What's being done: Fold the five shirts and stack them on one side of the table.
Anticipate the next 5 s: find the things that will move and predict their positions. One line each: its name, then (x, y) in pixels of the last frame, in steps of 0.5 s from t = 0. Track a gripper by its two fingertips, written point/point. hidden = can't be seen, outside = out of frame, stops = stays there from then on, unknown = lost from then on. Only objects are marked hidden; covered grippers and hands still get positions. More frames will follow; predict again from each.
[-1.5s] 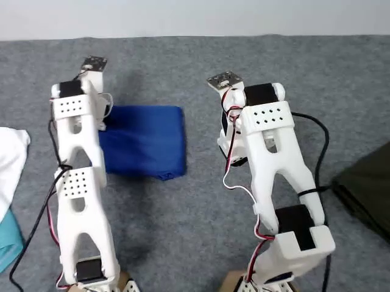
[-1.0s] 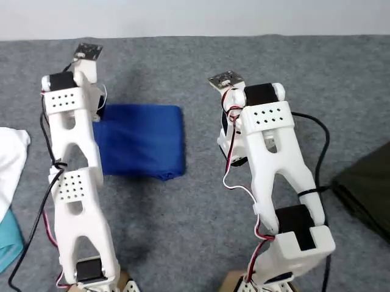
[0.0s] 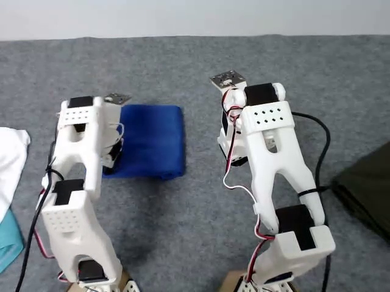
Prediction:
blue shirt: (137, 142) (137, 142) (137, 142) (137, 142) (137, 142) (134, 143) (154, 139) (190, 132) (216, 120) (225, 113) (227, 112)
left gripper: (108, 169)/(99, 167) (83, 170)/(74, 168) (58, 171)/(49, 170) (34, 175)/(26, 175) (26, 182)/(18, 182) (26, 182)/(18, 182) (26, 182)/(18, 182) (26, 182)/(18, 182) (26, 182)/(18, 182) (28, 185)/(20, 185) (30, 187)/(21, 187)
right gripper: (229, 161)/(236, 158) (211, 160)/(219, 158) (192, 160)/(201, 158) (174, 153)/(185, 152) (164, 144)/(177, 143) (156, 153)/(167, 152) (179, 148)/(187, 146) (222, 130)/(228, 128) (252, 112)/(257, 109) (261, 99)/(270, 96) (250, 104)/(262, 103)

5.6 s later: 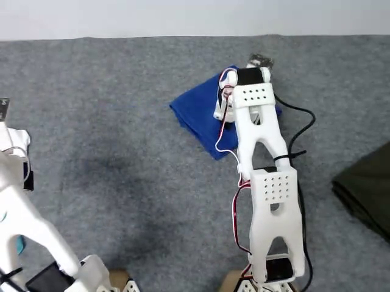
blue shirt: (227, 112) (227, 112) (226, 110) (226, 111) (226, 111) (226, 109) (224, 106) (236, 104) (287, 112) (325, 124) (343, 142)
left gripper: (30, 187)/(21, 187) (30, 187)/(21, 187) (30, 187)/(21, 187) (30, 187)/(21, 187) (30, 187)/(21, 187) (30, 187)/(21, 187) (30, 187)/(21, 187) (30, 187)/(21, 187) (31, 188)/(22, 188) (36, 189)/(27, 189) (42, 187)/(33, 187)
right gripper: (225, 121)/(238, 124) (224, 121)/(238, 125) (224, 121)/(236, 125) (224, 111)/(236, 116) (223, 110)/(235, 116) (225, 113)/(233, 118) (227, 110)/(233, 114) (245, 103)/(251, 106) (299, 106)/(305, 109) (340, 114)/(345, 118) (360, 128)/(365, 132)

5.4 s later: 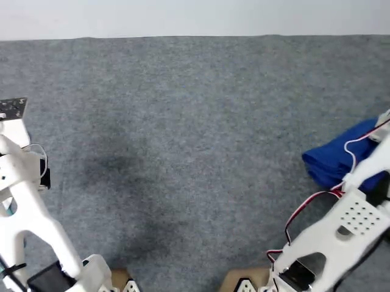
blue shirt: (356, 156) (363, 149) (363, 137) (369, 135) (377, 162) (384, 174) (387, 187) (388, 190) stops
right gripper: (377, 139)/(381, 143) (378, 131)/(384, 135) (375, 122)/(380, 125) (380, 122)/(385, 125) outside outside outside outside outside outside outside

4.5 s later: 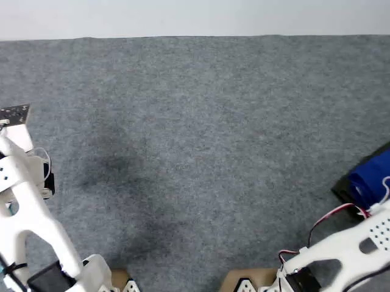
blue shirt: (386, 191) (387, 192) (387, 192) (387, 193) (387, 193) (386, 193) (379, 192) stops
left gripper: (50, 192)/(41, 192) (50, 192)/(41, 192) (50, 192)/(41, 192) (50, 192)/(41, 192) (50, 192)/(41, 192) (50, 192)/(41, 192) (58, 189)/(49, 189) (63, 187)/(54, 187) (62, 186)/(54, 186) (60, 182)/(51, 182) outside
right gripper: outside outside outside outside outside outside outside (357, 175)/(368, 175) (361, 165)/(371, 165) (346, 163)/(355, 164) (327, 183)/(337, 184)

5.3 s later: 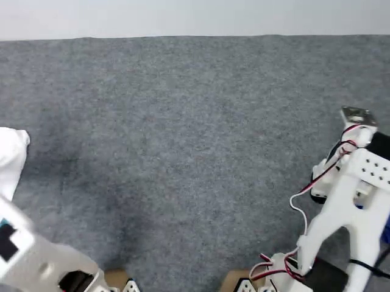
white shirt: (7, 165) (7, 160) (9, 138) (83, 102) (165, 87) (127, 128) (113, 133) (106, 133) stops
left gripper: outside outside (3, 117)/(0, 120) (66, 79)/(62, 80) (139, 49)/(133, 47) (89, 117)/(83, 116) (45, 144)/(39, 145) (20, 161)/(12, 163) (15, 169)/(5, 171) (15, 170)/(5, 171) (19, 170)/(6, 172)
right gripper: (316, 195)/(325, 196) (316, 195)/(325, 196) (316, 195)/(325, 196) (316, 195)/(325, 196) (316, 195)/(325, 196) (308, 192)/(317, 194) (270, 174)/(280, 172) (216, 161)/(226, 156) (189, 159)/(200, 153) (185, 156)/(196, 148) (190, 154)/(197, 148)

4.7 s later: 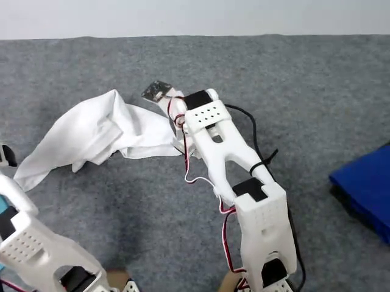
white shirt: (105, 134) (105, 134) (109, 131) (113, 133) (113, 134) (113, 136) (116, 133) (123, 139) (126, 142) stops
left gripper: (15, 170)/(5, 171) (22, 171)/(6, 173) (32, 165)/(15, 167) (56, 154)/(39, 152) (111, 140)/(94, 133) (130, 145)/(114, 137) (71, 107)/(65, 106) (63, 132)/(53, 129) (50, 119)/(38, 118) (57, 107)/(45, 105) (91, 141)/(79, 134)
right gripper: (185, 154)/(196, 146) (193, 154)/(198, 149) (195, 132)/(200, 127) (201, 122)/(206, 118) (202, 121)/(207, 117) (202, 121)/(207, 117) (218, 117)/(222, 113) (228, 115)/(233, 111) (232, 115)/(237, 111) stops

